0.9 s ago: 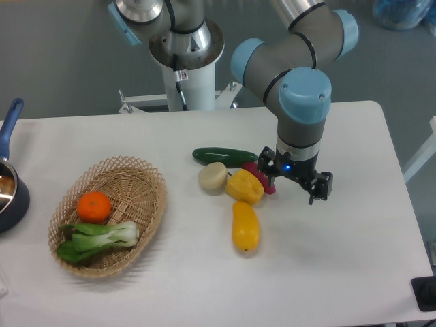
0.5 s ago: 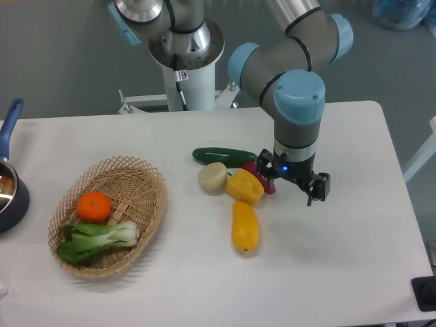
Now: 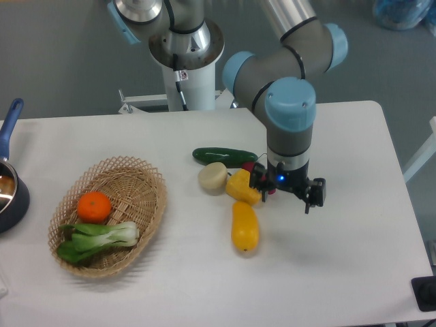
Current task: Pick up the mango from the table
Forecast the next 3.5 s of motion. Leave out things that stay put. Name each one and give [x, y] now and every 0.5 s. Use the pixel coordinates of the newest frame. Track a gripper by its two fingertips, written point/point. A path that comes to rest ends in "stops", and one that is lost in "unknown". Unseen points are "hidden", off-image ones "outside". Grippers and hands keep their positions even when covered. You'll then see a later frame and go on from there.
yellow mango: [245, 227] [245, 227] [245, 227] [245, 227] [245, 227] [247, 228] [253, 234] [268, 239]
gripper: [307, 210]/[267, 200] [284, 235]/[244, 232] [264, 220]/[228, 216] [264, 220]/[229, 216] [264, 220]/[229, 216] [260, 223]/[236, 221] [259, 230]/[249, 230] [276, 236]/[266, 236]

